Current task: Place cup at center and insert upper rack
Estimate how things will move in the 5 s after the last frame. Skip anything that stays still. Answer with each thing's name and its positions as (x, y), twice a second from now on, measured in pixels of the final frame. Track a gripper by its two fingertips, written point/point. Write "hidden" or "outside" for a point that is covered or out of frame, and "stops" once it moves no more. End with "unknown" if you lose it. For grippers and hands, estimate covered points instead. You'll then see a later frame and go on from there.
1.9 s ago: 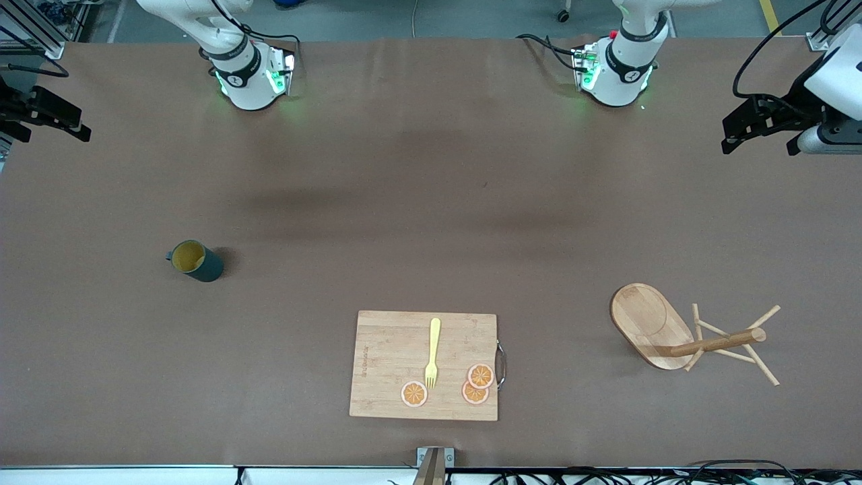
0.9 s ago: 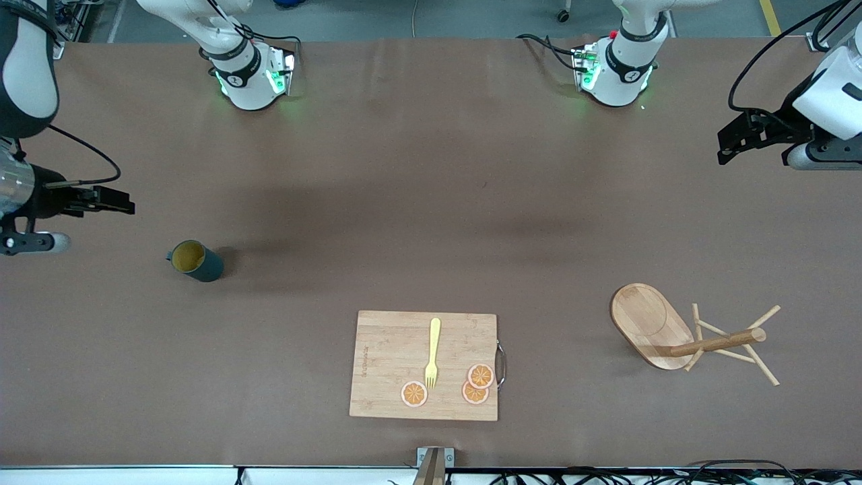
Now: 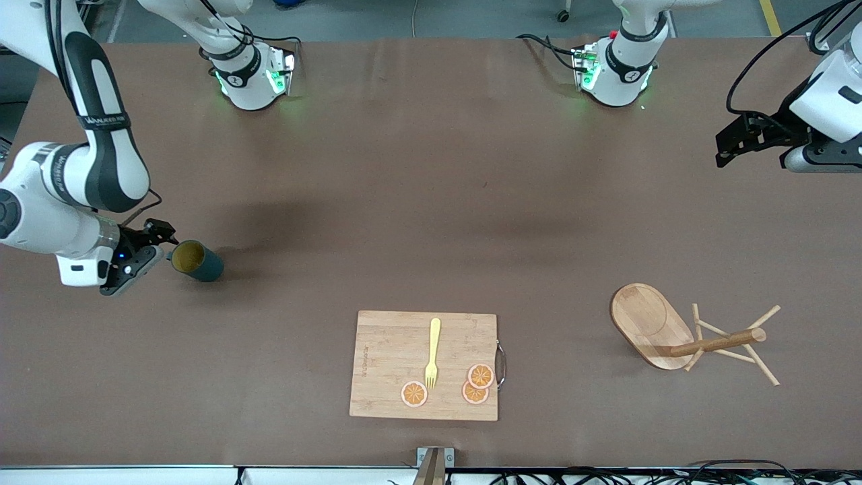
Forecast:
teal mug: (197, 261) (197, 261) (197, 261) (198, 261) (202, 258) (233, 248) (314, 234) (375, 231) (433, 228) (449, 227) (454, 228)
robot's right gripper: (142, 268)/(172, 241) (154, 277)/(182, 249) (161, 282)/(186, 256) (171, 279)/(186, 263) (182, 269)/(183, 268) (210, 259)/(212, 257) (294, 238)/(295, 238) (376, 221)/(378, 221) (416, 229)/(417, 228) (431, 231)/(432, 231) (439, 229)/(440, 229)

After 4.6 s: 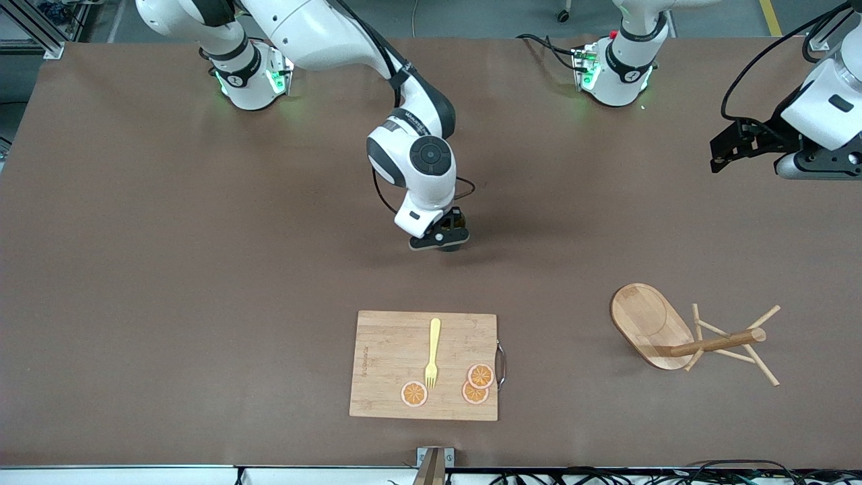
robot's left gripper: (715, 168)/(774, 169) (708, 168)/(766, 170) (694, 167)/(753, 170) (694, 167)/(752, 171) (667, 165)/(724, 168) (552, 176)/(603, 171) (471, 183)/(514, 170) (431, 195)/(465, 176) (422, 201)/(451, 181) (420, 220)/(446, 200) (430, 227)/(448, 212)
robot's right gripper: (432, 230)/(434, 230) (439, 229)/(440, 229) (428, 231)/(453, 227) (417, 234)/(453, 227) (323, 252)/(367, 247) (183, 247)/(231, 240) (81, 232)/(132, 231) (49, 225)/(102, 226) (55, 214)/(108, 214) (47, 201)/(101, 201) (38, 187)/(93, 187)

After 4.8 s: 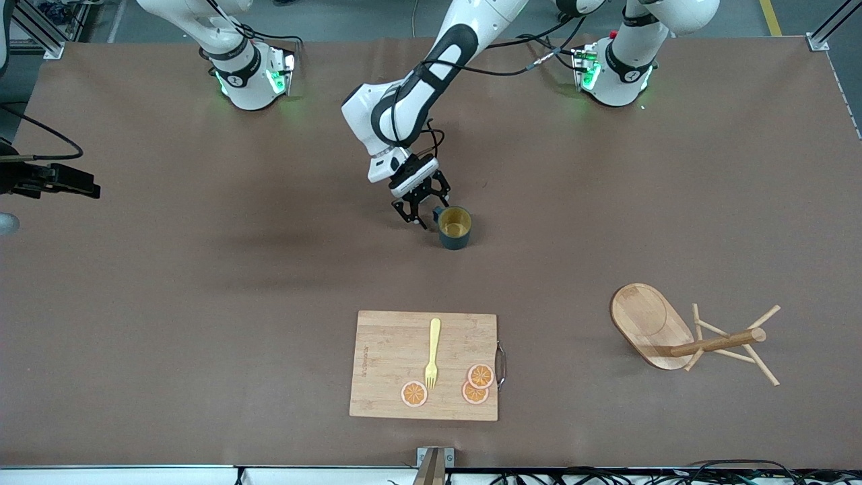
teal mug: (454, 228) (454, 229) (454, 231) (467, 237) (540, 263) (620, 293) (658, 313) (667, 319) (674, 319) (683, 317) (693, 315)
robot's left gripper: (426, 226)/(448, 208) (436, 227)/(448, 217) (436, 226)/(441, 221) (439, 229)/(445, 223) (508, 249)/(515, 241) (603, 279)/(605, 270) (655, 301)/(653, 291) (679, 310)/(677, 301) (669, 306)/(667, 298) (687, 303)/(686, 295) (699, 301)/(697, 294)
robot's right gripper: (41, 192)/(96, 192) (34, 177)/(90, 177) (31, 150)/(88, 150) (29, 137)/(86, 137) stops

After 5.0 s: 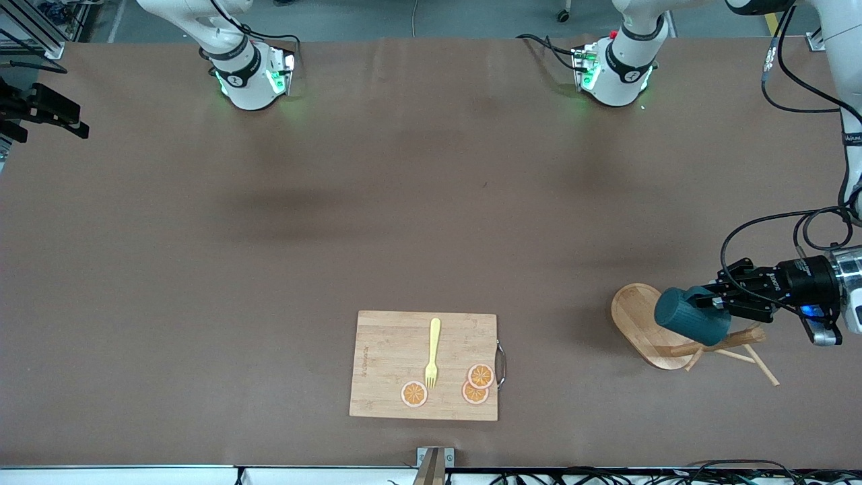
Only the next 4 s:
robot's left gripper: (698, 301)/(696, 294) (711, 293)/(708, 286) (712, 294)/(709, 288) (714, 293)/(711, 288) (728, 301)/(713, 279) (717, 253)/(723, 235) (687, 195)/(738, 187) (729, 162)/(790, 167) (730, 142)/(787, 144)

